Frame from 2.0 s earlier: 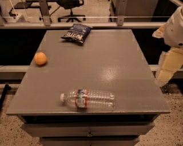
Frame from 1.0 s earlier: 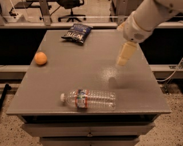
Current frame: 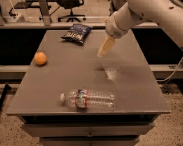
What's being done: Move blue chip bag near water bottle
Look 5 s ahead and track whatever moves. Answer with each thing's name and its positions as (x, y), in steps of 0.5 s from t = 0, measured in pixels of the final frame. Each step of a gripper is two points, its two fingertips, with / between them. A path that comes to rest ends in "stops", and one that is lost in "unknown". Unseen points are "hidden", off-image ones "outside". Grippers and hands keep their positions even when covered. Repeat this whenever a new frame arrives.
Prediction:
blue chip bag: (77, 33) (77, 33) (77, 33) (77, 33) (77, 33) (77, 32) (76, 30) (77, 29) (78, 30) (81, 31) (86, 36)
robot gripper with yellow fingers: (99, 56)/(104, 21) (95, 50)/(102, 21) (90, 44)/(101, 21) (85, 40)/(98, 21) (80, 40)/(94, 24) (78, 40)/(90, 26) (77, 38)/(86, 29) (79, 35)/(82, 32) (81, 33)/(82, 32) (85, 32)/(86, 31) (90, 38)/(91, 36)

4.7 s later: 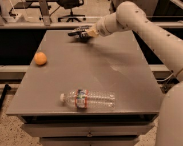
blue chip bag: (83, 32) (87, 38) (91, 43) (95, 49) (98, 54) (99, 60) (100, 65) (101, 68) stops
robot gripper with yellow fingers: (87, 33)/(88, 31) (92, 40)/(93, 39) (98, 47)/(98, 45) (103, 53)/(104, 51) (109, 59)/(109, 57) (111, 66)/(111, 64) (113, 73)/(114, 70) (115, 77)/(115, 72) (117, 79)/(116, 68) (119, 81)/(116, 65) (123, 79)/(126, 55)

